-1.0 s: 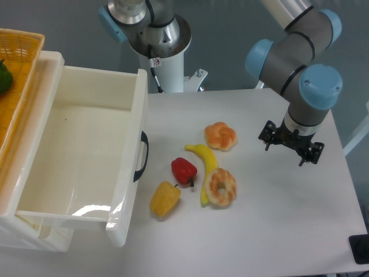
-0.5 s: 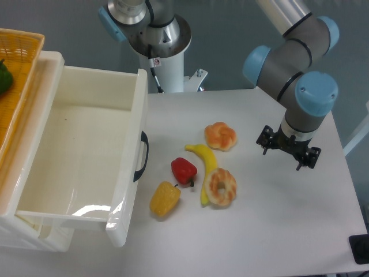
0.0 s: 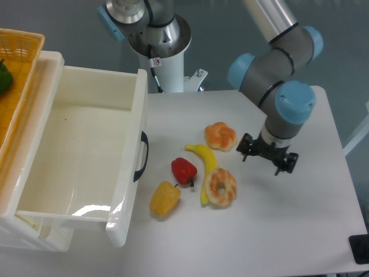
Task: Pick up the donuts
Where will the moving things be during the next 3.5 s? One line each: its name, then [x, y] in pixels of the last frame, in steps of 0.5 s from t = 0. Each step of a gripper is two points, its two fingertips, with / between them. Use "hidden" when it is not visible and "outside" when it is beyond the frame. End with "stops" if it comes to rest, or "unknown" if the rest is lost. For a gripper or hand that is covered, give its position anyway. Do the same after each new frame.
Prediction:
glazed ring donut: [220, 187] [220, 187] [220, 187] [219, 189] [237, 188] [270, 184] [294, 172] [304, 167]
gripper: [277, 171]/[247, 158] [262, 169]/[233, 158] [231, 176]/[205, 163] [218, 178]/[208, 172] [226, 177]/[226, 177] [262, 168]/[262, 168] [289, 155]/[289, 155] [312, 153]/[312, 153]

